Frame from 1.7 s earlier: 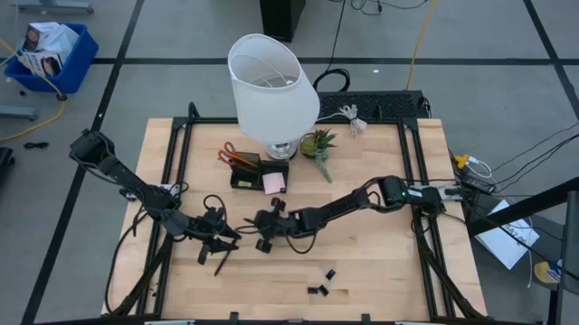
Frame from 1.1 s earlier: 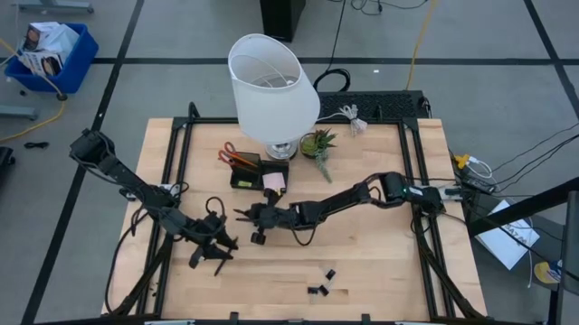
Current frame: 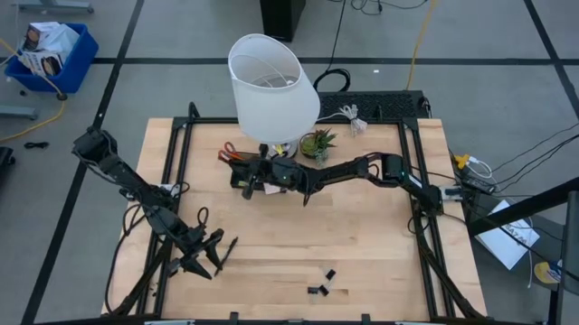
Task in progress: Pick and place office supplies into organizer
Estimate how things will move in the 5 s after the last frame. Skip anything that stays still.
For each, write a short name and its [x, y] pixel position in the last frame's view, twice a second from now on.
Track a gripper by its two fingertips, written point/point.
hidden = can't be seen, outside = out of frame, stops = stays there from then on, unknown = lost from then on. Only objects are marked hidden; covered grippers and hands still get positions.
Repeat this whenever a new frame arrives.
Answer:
dark pen: [231, 162] [229, 160] [226, 158] [224, 155] [226, 152] [235, 154] [239, 157] stops
robot's left gripper: [222, 271]/[212, 280] [224, 269]/[214, 277] [226, 266]/[217, 274] [226, 266]/[217, 274] [224, 269]/[214, 277] [224, 269]/[214, 277] [224, 269]/[214, 277] [230, 262]/[222, 270] [235, 254]/[228, 263] [239, 244]/[235, 254] [241, 241]/[237, 250]
robot's right gripper: [231, 161]/[231, 159] [233, 149]/[234, 148] [233, 148]/[233, 147] [221, 153]/[222, 152] [224, 148]/[225, 147] [225, 147]/[227, 143] [219, 166]/[221, 161] [227, 205]/[228, 200] [276, 240]/[277, 236] [318, 269]/[320, 261] [332, 281]/[334, 272]

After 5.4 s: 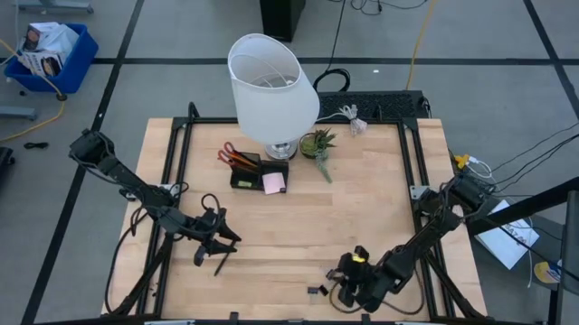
black binder clip: [330, 274] hidden hidden hidden hidden hidden hidden hidden hidden [287, 231] [263, 218]
robot's left gripper: [241, 241]/[237, 251] [241, 241]/[237, 251] [241, 241]/[238, 251] [242, 240]/[238, 250] [242, 240]/[238, 250] [242, 240]/[238, 250] [242, 240]/[238, 250] [242, 240]/[238, 250] [242, 240]/[238, 250] [240, 244]/[236, 254] [229, 238]/[223, 249]
robot's right gripper: [331, 279]/[334, 272] [328, 280]/[332, 273] [337, 276]/[341, 270] [332, 250]/[335, 244] [315, 237]/[319, 232] [311, 235]/[315, 231] [326, 237]/[328, 234] [332, 240]/[333, 236] [311, 237]/[311, 236] [288, 231]/[288, 231] [264, 218]/[264, 218]

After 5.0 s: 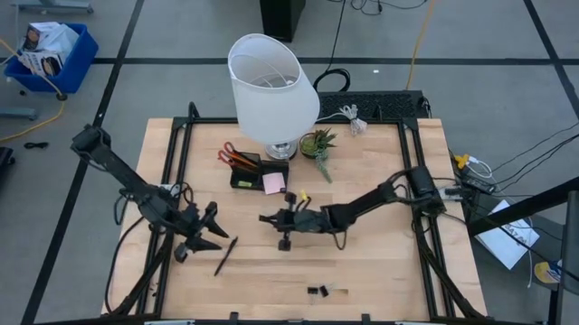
black binder clip: [263, 218] [248, 193] [244, 183] [247, 182] stops
robot's left gripper: [229, 238]/[223, 249] [223, 231]/[216, 242] [222, 231]/[215, 242] [222, 232]/[215, 242] [224, 233]/[216, 243] [225, 231]/[219, 241] [225, 231]/[219, 242] [230, 220]/[227, 231] [232, 220]/[230, 230] stops
robot's right gripper: [264, 218]/[264, 218] [247, 189]/[247, 189] [248, 179]/[248, 179] [247, 179]/[248, 176] [246, 187]/[246, 184] [246, 219]/[247, 216] [258, 247]/[258, 244] [281, 284]/[279, 272] [304, 288]/[304, 277] [312, 295]/[312, 285] [312, 291]/[312, 282]

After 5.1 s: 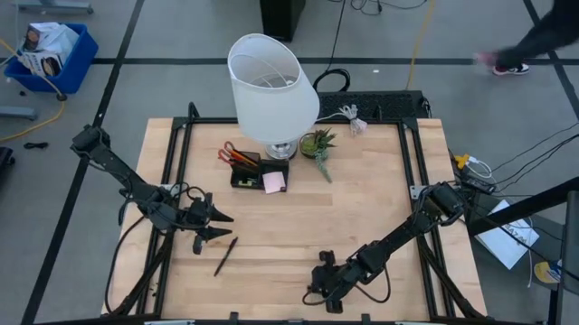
black binder clip: [311, 289] [302, 277] [288, 257] [270, 231] [251, 205] [246, 186] stops
robot's left gripper: [234, 221]/[232, 231] [234, 218]/[233, 228] [234, 218]/[233, 228] [233, 225]/[231, 236] [227, 239]/[222, 251] [224, 242]/[218, 254] [224, 242]/[218, 254] [224, 242]/[218, 254] [225, 242]/[218, 254] [225, 242]/[219, 253] [228, 236]/[225, 246]
robot's right gripper: [312, 289]/[311, 282] [305, 276]/[305, 275] [289, 261]/[289, 261] [272, 234]/[272, 234] [254, 205]/[254, 205] [249, 177]/[249, 177] [252, 170]/[252, 170] [251, 174]/[251, 172] [249, 208]/[250, 206] [254, 255]/[254, 253] [271, 274]/[272, 272]

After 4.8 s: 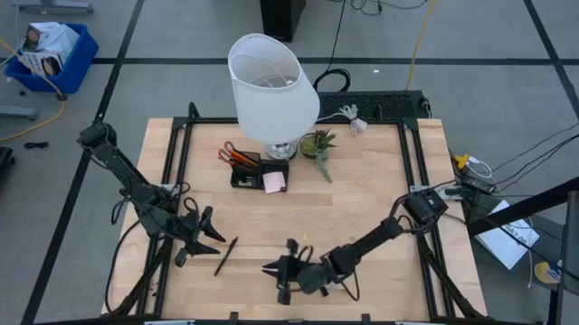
robot's left gripper: [226, 242]/[220, 253] [229, 238]/[228, 247] [237, 234]/[236, 243] [240, 231]/[240, 240] [244, 231]/[247, 239] [240, 231]/[244, 240] [228, 234]/[234, 241] [232, 238]/[237, 246] [233, 235]/[238, 243] [232, 233]/[238, 241] [226, 234]/[230, 240]
robot's right gripper: [261, 270]/[262, 267] [288, 276]/[288, 275] [290, 289]/[290, 288] [327, 225]/[327, 224] [349, 205]/[349, 204] [350, 200]/[350, 199] stops

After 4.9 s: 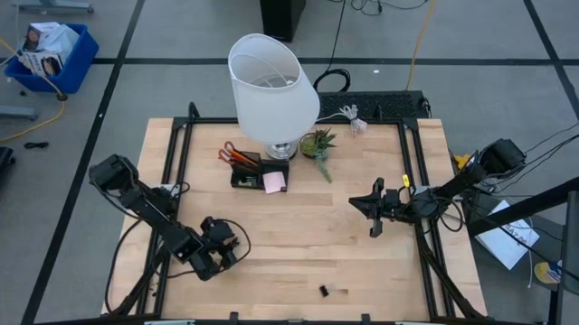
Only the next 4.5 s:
black pen: [226, 255] [223, 244] [224, 236] [228, 220] [232, 203] [234, 178] [237, 162] stops
robot's left gripper: [227, 233]/[233, 241] [224, 234]/[225, 237] [229, 227]/[231, 229] [237, 217]/[239, 219] [238, 190]/[240, 193] [221, 154]/[224, 156] [247, 151]/[250, 153] [250, 157]/[252, 159] [265, 190]/[265, 193] [265, 196]/[265, 199]

